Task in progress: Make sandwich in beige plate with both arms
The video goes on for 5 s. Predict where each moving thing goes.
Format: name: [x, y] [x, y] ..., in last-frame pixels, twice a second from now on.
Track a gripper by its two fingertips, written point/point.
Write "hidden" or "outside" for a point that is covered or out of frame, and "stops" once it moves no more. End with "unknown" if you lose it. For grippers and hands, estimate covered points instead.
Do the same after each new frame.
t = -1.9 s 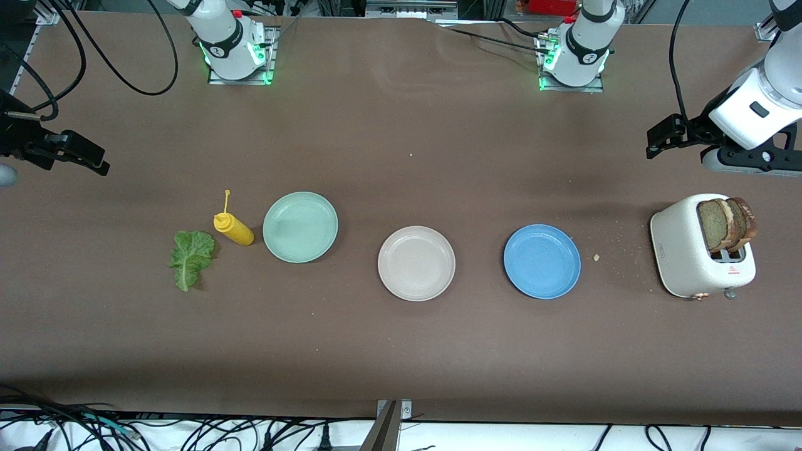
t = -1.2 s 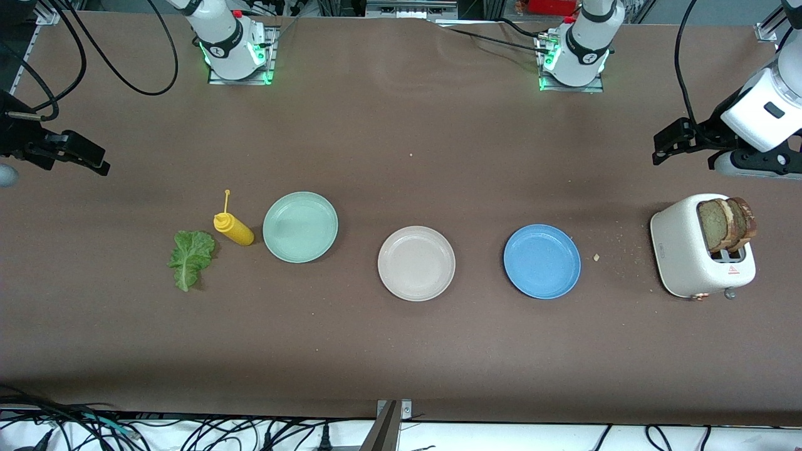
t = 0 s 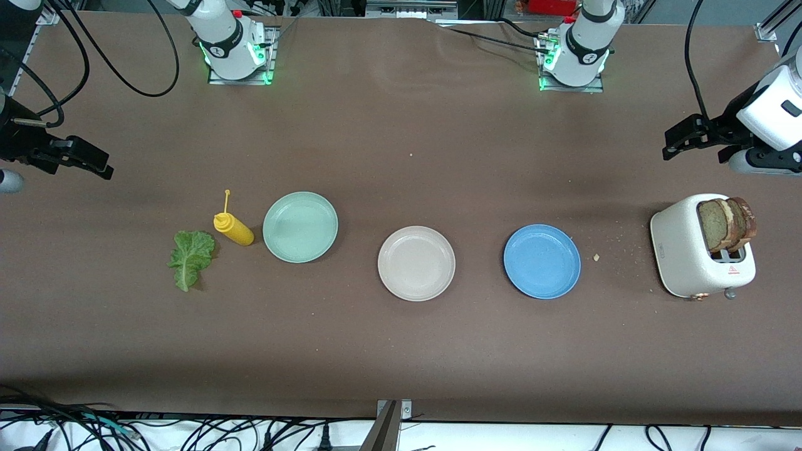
robot's left gripper: [666, 155]/[717, 158] [674, 155]/[725, 157] [674, 154]/[726, 157] [674, 154]/[726, 157] [674, 154]/[726, 157] [673, 154]/[725, 156] [673, 153]/[725, 156] [673, 153]/[725, 156] [676, 161]/[726, 162] [699, 199]/[747, 196] [708, 223]/[750, 219]

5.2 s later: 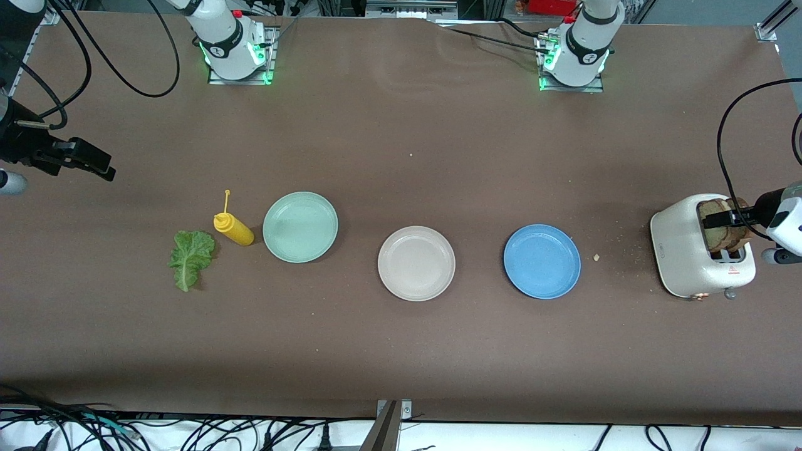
light brown bread slice: [717, 225] [717, 225] [716, 225] [714, 227] [711, 231] [707, 235] [656, 235] [567, 231] [498, 234] [453, 243] [443, 249]
robot's left gripper: [705, 224]/[746, 219] [700, 223]/[740, 219] [695, 221]/[731, 217] [710, 218]/[718, 218] [715, 219]/[719, 219] [716, 217]/[720, 218] [676, 215]/[681, 215] [578, 203]/[582, 205] [503, 212]/[506, 213] [458, 232]/[461, 232] [456, 246]/[458, 247]

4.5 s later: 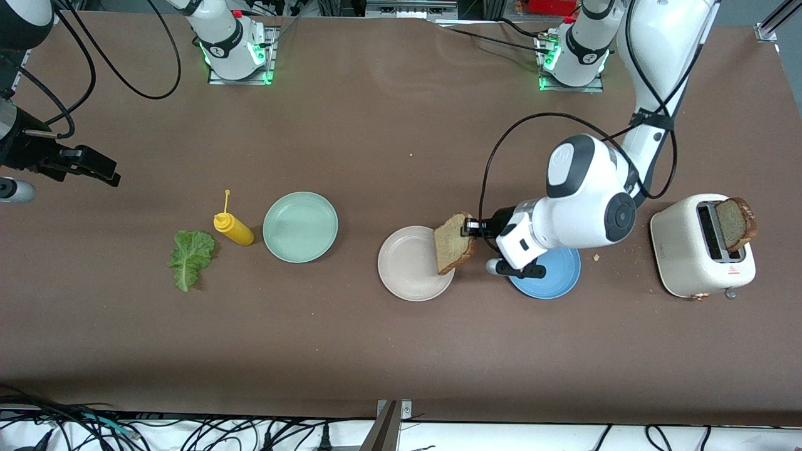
light brown bread slice: [454, 243] [444, 249] [434, 255] [429, 256] [423, 256] stops
robot's left gripper: [459, 231]/[462, 231] [455, 245]/[458, 246] [446, 247]/[448, 248] [433, 241]/[435, 241] [422, 242]/[429, 245] [437, 253]/[455, 261] [476, 256]/[496, 269] [534, 239]/[559, 255] [584, 207]/[620, 222] [662, 185]/[706, 195] [668, 163]/[717, 170]
robot's right gripper: [65, 177]/[115, 182] [66, 177]/[115, 182] [66, 177]/[115, 182] [66, 177]/[115, 182] [66, 177]/[115, 182] [66, 177]/[115, 182] [70, 179]/[119, 184] [83, 183]/[130, 186] [108, 200]/[150, 186] [126, 222]/[153, 195] [161, 244]/[174, 209]

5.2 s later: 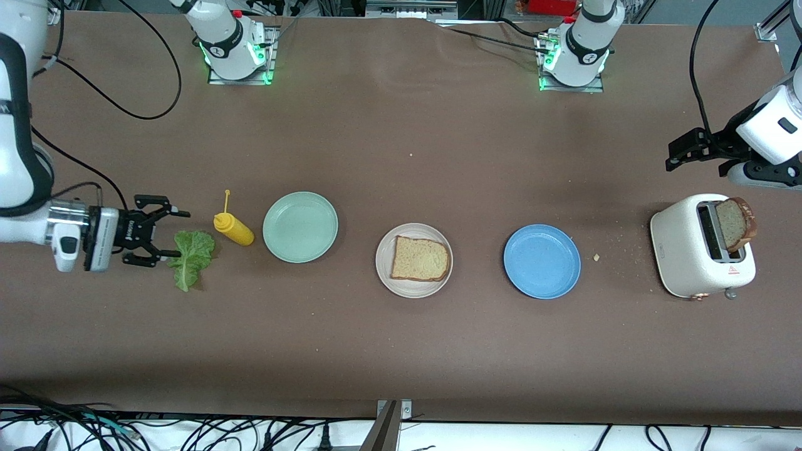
yellow mustard bottle: [233, 228] [233, 228] [233, 228] [233, 228] [234, 225] [236, 223] [236, 223] [237, 224] [241, 228] [249, 235] [258, 243]
robot's right gripper: [182, 253]/[190, 216] [207, 262]/[211, 226] [213, 260]/[216, 225] [224, 247]/[225, 214] [234, 237]/[233, 205] [238, 235]/[236, 205] [243, 230]/[243, 213] [244, 227]/[244, 221] [242, 234]/[242, 232] [240, 240]/[241, 238] [250, 243]/[251, 241]

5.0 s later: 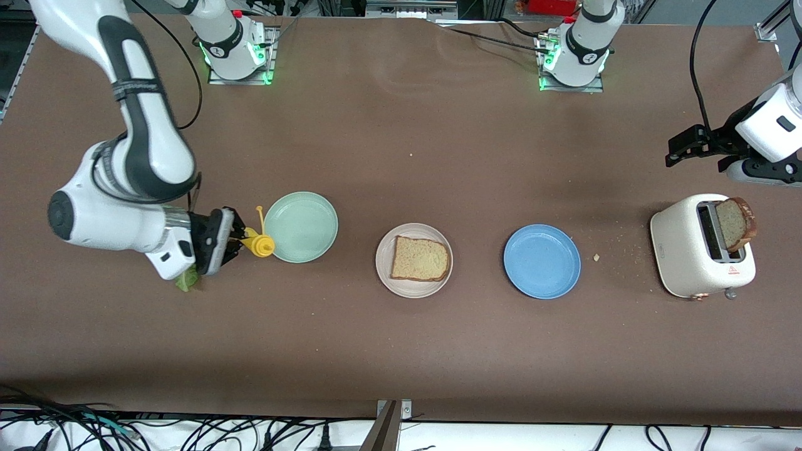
yellow mustard bottle: [258, 243] [281, 237] [304, 231] [324, 227] [336, 228] [338, 231] [326, 234] [306, 237] [287, 241] [267, 239] [247, 234]
robot's left gripper: [668, 162]/[717, 167] [668, 162]/[717, 167] [668, 162]/[717, 167] [668, 162]/[717, 167] [668, 161]/[716, 167] [668, 160]/[716, 166] [671, 161]/[719, 166] [702, 173]/[752, 173] [745, 210]/[791, 208] [736, 228]/[777, 225] [717, 222]/[746, 219]
robot's right gripper: [252, 243]/[252, 241] [279, 235]/[279, 234] [303, 228]/[304, 227] [314, 230]/[315, 228] [328, 230]/[328, 229] [329, 234]/[329, 232] [317, 233]/[318, 231] [302, 233]/[303, 231] [273, 240]/[275, 237] [247, 242]/[247, 239] [234, 236]/[234, 234]

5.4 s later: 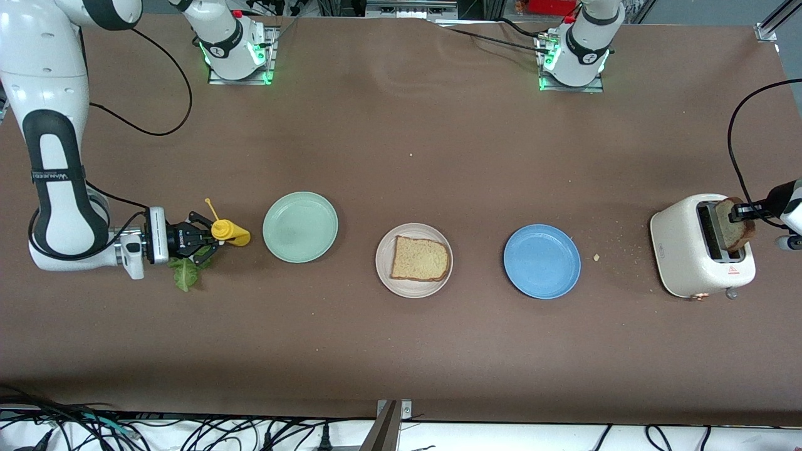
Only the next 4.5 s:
dark-crusted bread slice: [733, 224] [707, 225] [680, 225] [569, 215] [582, 225] [635, 217] [644, 215] stops
robot's left gripper: [730, 218]/[735, 218] [754, 211]/[758, 211] [693, 210]/[697, 211] [569, 204]/[572, 205] [586, 215]/[589, 217] [648, 205]/[652, 207] [658, 201]/[662, 203] stops
robot's right gripper: [235, 236]/[234, 234] [239, 238]/[239, 235] [240, 245]/[238, 229] [208, 260]/[206, 226] [152, 260]/[159, 224] [125, 251]/[145, 221] [120, 248]/[145, 222] [121, 246]/[152, 228] [138, 254]/[174, 248] [155, 255]/[189, 251]

